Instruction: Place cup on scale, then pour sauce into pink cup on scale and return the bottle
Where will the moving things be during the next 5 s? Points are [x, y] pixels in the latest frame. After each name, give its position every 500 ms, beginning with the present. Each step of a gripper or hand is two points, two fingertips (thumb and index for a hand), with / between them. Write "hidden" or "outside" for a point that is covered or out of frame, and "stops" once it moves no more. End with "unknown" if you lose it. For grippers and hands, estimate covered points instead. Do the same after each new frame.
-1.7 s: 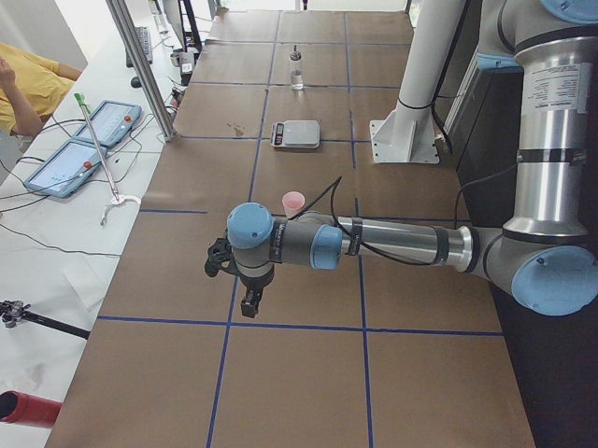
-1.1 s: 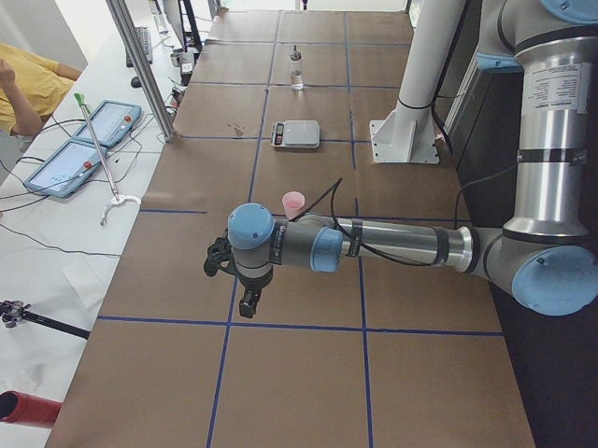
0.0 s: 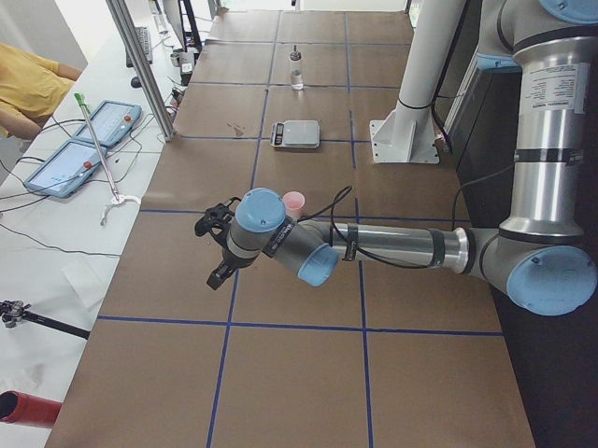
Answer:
pink cup: [293, 205] [293, 205] [293, 205] [293, 205] [293, 205] [293, 205] [292, 205] [287, 198] [278, 181] [270, 164] [274, 147]
left gripper: [211, 287]/[215, 283] [213, 268]/[216, 263] [215, 248]/[218, 244] [241, 236]/[244, 231] [268, 224]/[271, 218] [291, 214]/[293, 207] [291, 214]/[293, 207] [288, 206]/[290, 200] [279, 187]/[281, 182] [270, 169]/[272, 164] [274, 150]/[275, 145]

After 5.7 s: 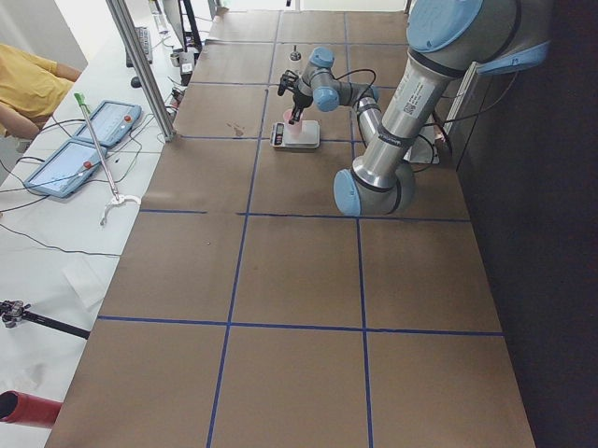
left gripper: [292, 124]/[293, 119] [294, 124]/[295, 119] [284, 125]/[286, 120] [266, 128]/[268, 123] [246, 173]/[248, 168] [224, 251]/[227, 245] [228, 297]/[231, 291] [252, 320]/[254, 313] stops
right gripper: outside outside outside outside outside outside outside [307, 34]/[308, 29] [308, 53]/[308, 46] [309, 75]/[308, 65] [307, 83]/[305, 72]
person's hand: outside outside outside outside outside [21, 63]/[27, 66] [35, 71]/[43, 72] [60, 86]/[70, 83] [68, 92]/[77, 89] [73, 97]/[81, 94] [74, 98]/[82, 94]

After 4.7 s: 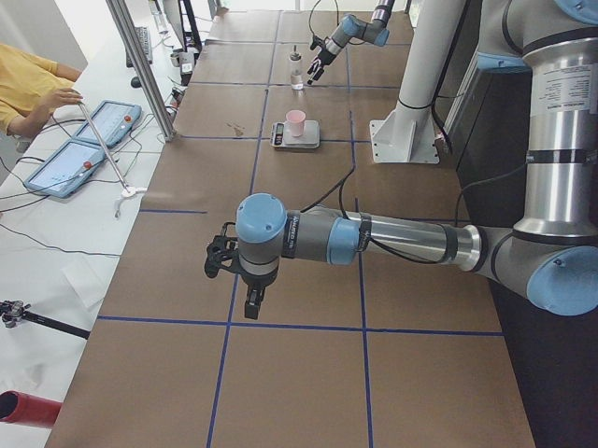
clear glass sauce bottle: [296, 71] [296, 71] [296, 71] [296, 71] [296, 71] [296, 71] [296, 71] [292, 64] [287, 57] [283, 54] [283, 60]
right gripper: [309, 84]/[307, 74] [305, 82]/[303, 72] [301, 80]/[299, 70] [298, 79]/[296, 68] [295, 78]/[294, 68] [293, 77]/[293, 69] [292, 76]/[292, 69] [288, 68]/[288, 61] [283, 61]/[283, 54] [280, 61]/[279, 52] [279, 69]/[278, 56]
person's hand: [75, 99]/[82, 96] [73, 97]/[82, 92] [71, 96]/[80, 89] [68, 94]/[76, 88] [68, 95]/[77, 88] [70, 95]/[78, 89] [71, 96]/[79, 90] [68, 94]/[76, 87] [66, 92]/[75, 85] stops

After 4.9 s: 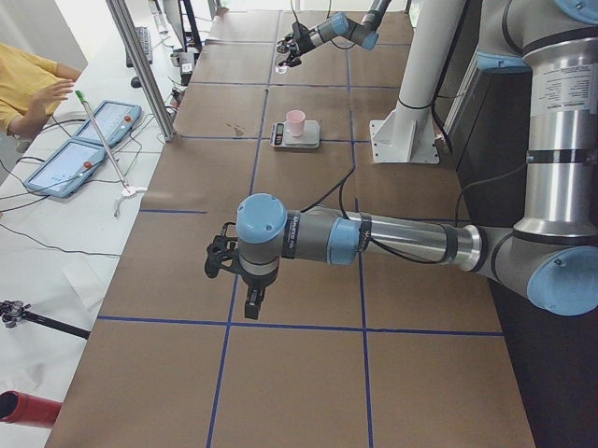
clear glass sauce bottle: [282, 56] [285, 70] [286, 81] stops
right gripper: [278, 64]/[278, 52] [281, 80]/[279, 66] [284, 90]/[279, 76] stops

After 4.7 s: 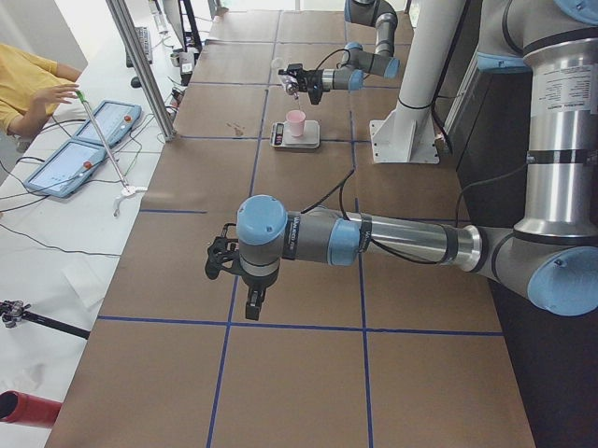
clear glass sauce bottle: [286, 78] [285, 79] [285, 78] [288, 75] [291, 71] [293, 68] [295, 68] [297, 70] [298, 71] stops
right gripper: [285, 85]/[279, 73] [284, 87]/[278, 73] [284, 86]/[279, 73] [286, 81]/[282, 70] [288, 77]/[286, 68] [291, 73]/[289, 66] [293, 72]/[291, 66] [294, 75]/[292, 68] [295, 77]/[294, 69] stops

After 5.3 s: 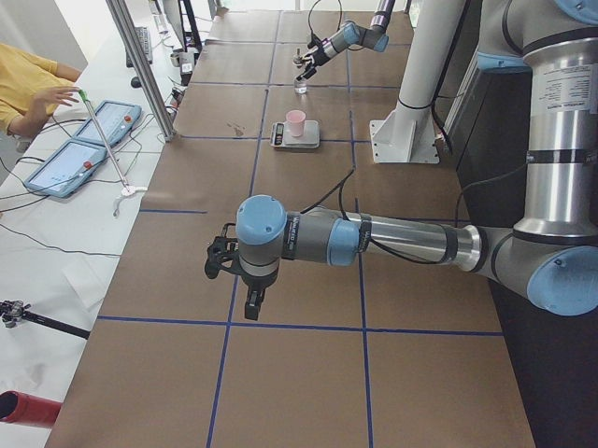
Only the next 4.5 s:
right gripper: [298, 80]/[297, 71] [305, 83]/[303, 72] [311, 85]/[308, 73] [313, 78]/[309, 65] [309, 63]/[305, 51] [306, 48]/[301, 36] outside outside outside [308, 10]/[307, 7]

